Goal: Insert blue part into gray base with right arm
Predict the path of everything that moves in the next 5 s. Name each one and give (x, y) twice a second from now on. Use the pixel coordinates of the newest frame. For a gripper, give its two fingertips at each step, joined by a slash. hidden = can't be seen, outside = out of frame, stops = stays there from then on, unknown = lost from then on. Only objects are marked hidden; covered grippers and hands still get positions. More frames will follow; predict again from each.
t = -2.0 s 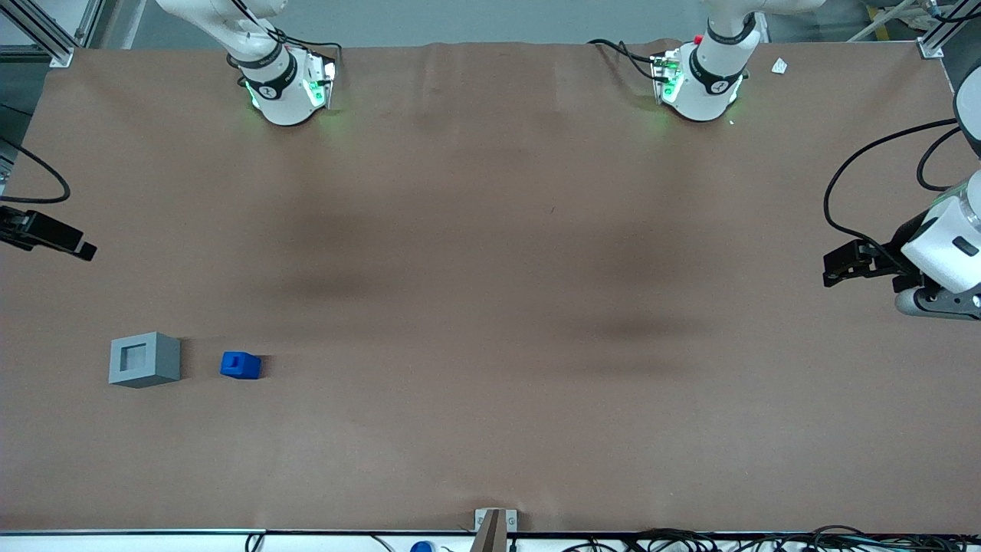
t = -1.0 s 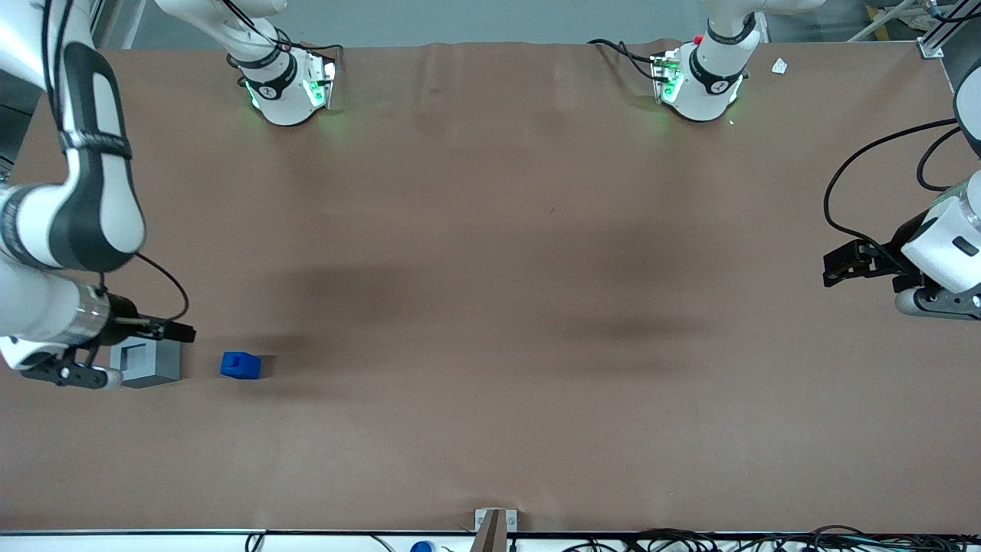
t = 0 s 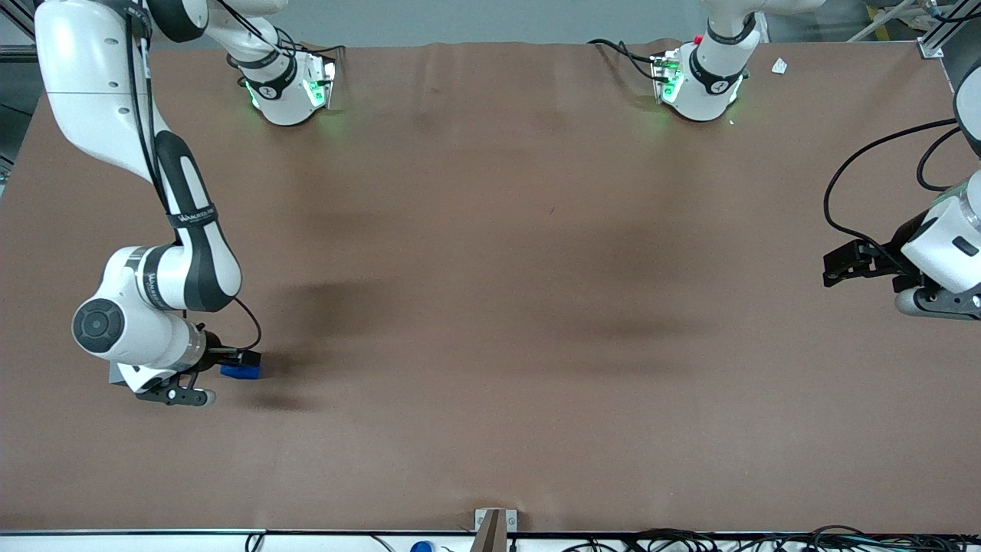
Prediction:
blue part: (241, 365) (240, 365) (230, 365) (172, 355) (133, 352) (124, 355) (121, 356) stops
gripper: (215, 359)/(256, 363) (219, 363)/(255, 365) (222, 364)/(244, 365) (142, 355)/(166, 351) (101, 350)/(126, 345) (103, 357)/(127, 353) (103, 358)/(128, 354) (103, 358)/(128, 354) (103, 358)/(128, 355) (103, 358)/(128, 355) (96, 356)/(120, 354)

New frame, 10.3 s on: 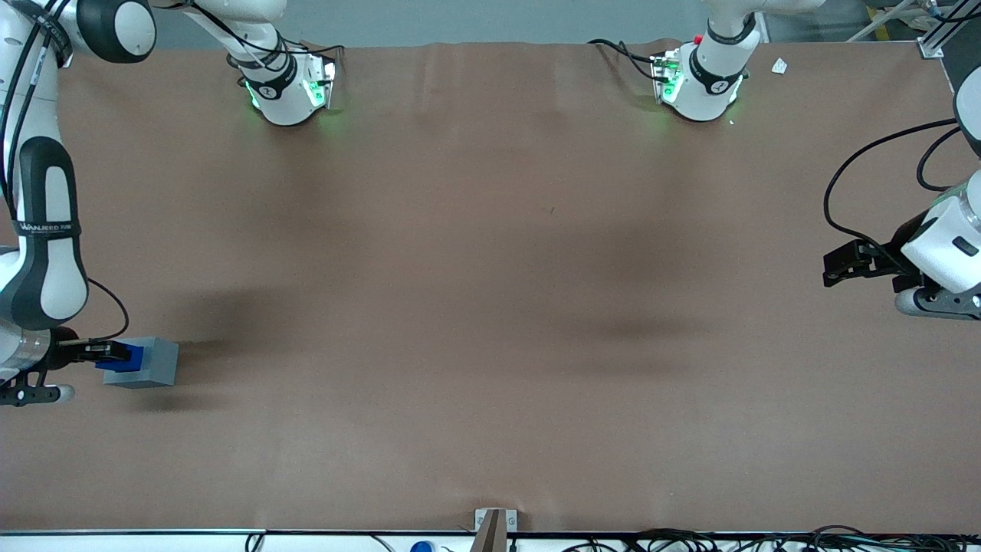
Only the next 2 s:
gripper: (106, 358)/(129, 357) (102, 359)/(132, 357) (81, 363)/(125, 361) (19, 281)/(74, 277) (47, 205)/(109, 204)

